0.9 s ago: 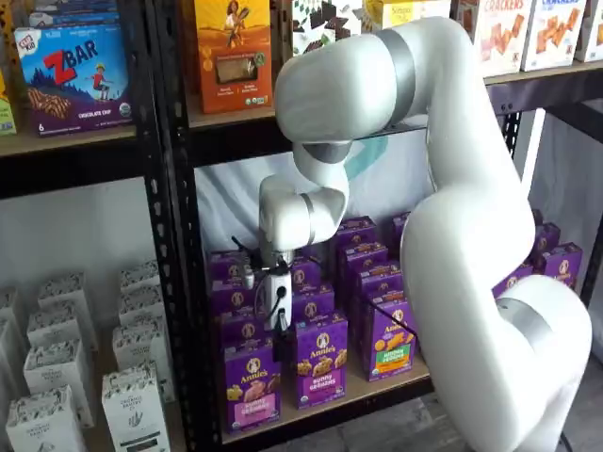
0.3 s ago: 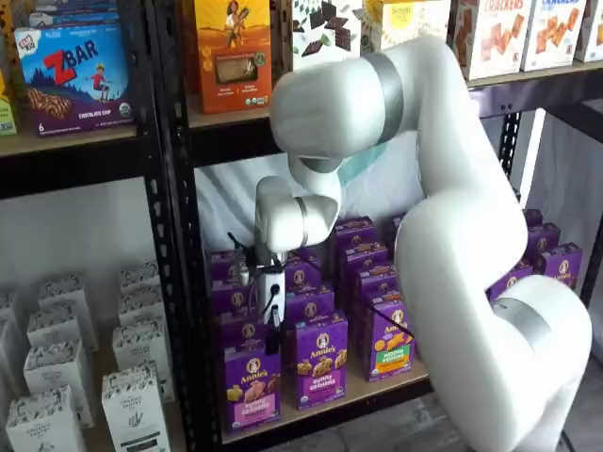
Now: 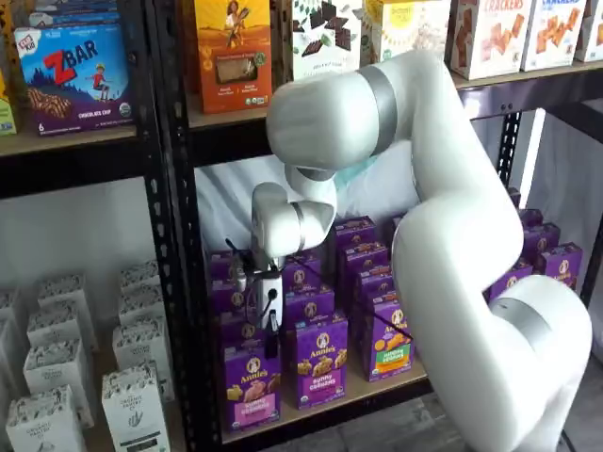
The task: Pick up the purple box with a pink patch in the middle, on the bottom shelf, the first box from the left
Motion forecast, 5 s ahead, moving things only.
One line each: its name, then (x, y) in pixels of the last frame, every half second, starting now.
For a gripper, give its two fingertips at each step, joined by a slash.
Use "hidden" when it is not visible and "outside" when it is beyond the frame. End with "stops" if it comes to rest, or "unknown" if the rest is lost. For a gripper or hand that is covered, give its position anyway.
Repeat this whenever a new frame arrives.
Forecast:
robot gripper: (270, 358)/(267, 339) (268, 366)/(263, 347) (266, 376)/(262, 356) (266, 379)/(261, 359) (265, 379)/(260, 361) (263, 378)/(260, 365) (262, 377)/(260, 365) (262, 376)/(259, 365) (263, 375)/(261, 363) (267, 374)/(264, 363) (272, 373)/(269, 362)

